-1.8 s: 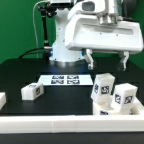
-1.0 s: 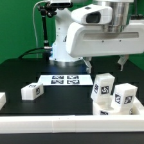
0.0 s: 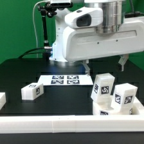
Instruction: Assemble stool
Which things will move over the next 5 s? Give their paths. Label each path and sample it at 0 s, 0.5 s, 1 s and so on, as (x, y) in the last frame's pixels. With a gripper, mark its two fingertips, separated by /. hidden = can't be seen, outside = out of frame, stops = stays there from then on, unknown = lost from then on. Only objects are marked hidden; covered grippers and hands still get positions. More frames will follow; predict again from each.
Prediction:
white tagged stool leg: (103, 89) (103, 89) (103, 89) (103, 89) (103, 89) (103, 89) (102, 89) (102, 90) (101, 90) (100, 90) (99, 91)
white tagged stool leg: (124, 99) (124, 99) (124, 99) (124, 99) (124, 99) (124, 99) (124, 99) (124, 99) (124, 99) (122, 100) (121, 100)
robot gripper: (90, 76)/(121, 71) (90, 77)/(116, 70) (91, 79)/(112, 69) (93, 80)/(103, 69) (93, 81)/(96, 69) (101, 84)/(95, 72) (103, 87)/(99, 76) (99, 86)/(101, 77) (95, 85)/(102, 77) (91, 84)/(104, 78) (90, 83)/(106, 79)

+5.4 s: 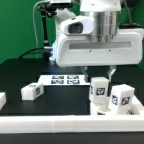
white tagged stool leg: (121, 100) (123, 100) (122, 101) (123, 101) (122, 101) (118, 101) stops
round white stool seat: (111, 109) (112, 109) (113, 109) stops
robot gripper: (88, 83)/(108, 82) (90, 81)/(110, 83) (92, 80)/(111, 84) (95, 79)/(109, 86) (101, 78)/(109, 86) (102, 77)/(106, 87) (102, 74)/(109, 87) (104, 70)/(115, 80) (98, 71)/(121, 78) (93, 72)/(125, 75) (92, 75)/(126, 72)

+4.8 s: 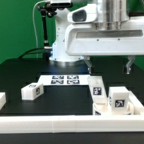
robot gripper: (92, 74)/(126, 74) (92, 76)/(124, 71) (96, 78)/(117, 71) (99, 80)/(109, 70) (98, 84)/(103, 72) (93, 89)/(98, 78) (94, 88)/(98, 79) (93, 88)/(99, 80) (90, 87)/(103, 81) (89, 85)/(107, 83) (89, 84)/(108, 85)

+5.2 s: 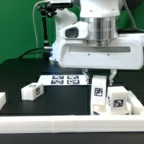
white tagged stool leg: (99, 91) (99, 91) (100, 91) (103, 91) (106, 91) (106, 91) (105, 91) stops
white tagged stool leg: (117, 101) (117, 101) (115, 101) (116, 101) (115, 101) (113, 101) stops
round white stool seat: (111, 110) (111, 110) (112, 110) (113, 110) (115, 110) (114, 110) stops
robot gripper: (90, 84)/(109, 86) (92, 83)/(110, 87) (96, 82)/(110, 87) (101, 81)/(111, 88) (106, 80)/(110, 89) (108, 80)/(110, 89) (108, 69)/(111, 79) (107, 67)/(114, 78) (103, 68)/(123, 76) (98, 71)/(127, 74) (97, 72)/(128, 72)

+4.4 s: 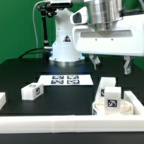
white tagged stool leg: (105, 91) (105, 91) (105, 91) (105, 91) (105, 91) (105, 91) (105, 91) (105, 91) (105, 92) (103, 92) (101, 93)
round white stool seat: (113, 110) (113, 110) (113, 110) (113, 110) (113, 110) (113, 110) (113, 110) (113, 110) (113, 110) (111, 110) (110, 110)
robot gripper: (98, 70)/(126, 74) (97, 72)/(128, 73) (96, 74)/(130, 71) (98, 76)/(125, 70) (100, 78)/(115, 71) (101, 81)/(108, 72) (100, 86)/(105, 75) (99, 88)/(104, 79) (99, 87)/(105, 79) (94, 86)/(106, 80) (91, 85)/(107, 81)

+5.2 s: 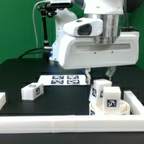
white tagged stool leg: (100, 93) (100, 93) (99, 93) (100, 93) (101, 93) (103, 92) (106, 91) (108, 91) stops
white tagged stool leg: (112, 101) (112, 101) (113, 101) (114, 101) (114, 101) (109, 100) (105, 100) (102, 99) stops
round white stool seat: (110, 110) (110, 110) (112, 110) (114, 110) stops
robot gripper: (90, 85)/(108, 82) (90, 84)/(110, 84) (91, 83)/(110, 86) (94, 81)/(112, 87) (98, 80)/(113, 87) (104, 79)/(111, 87) (108, 79)/(110, 87) (112, 77)/(112, 89) (112, 71)/(117, 82) (109, 69)/(125, 78) (105, 70)/(132, 75)

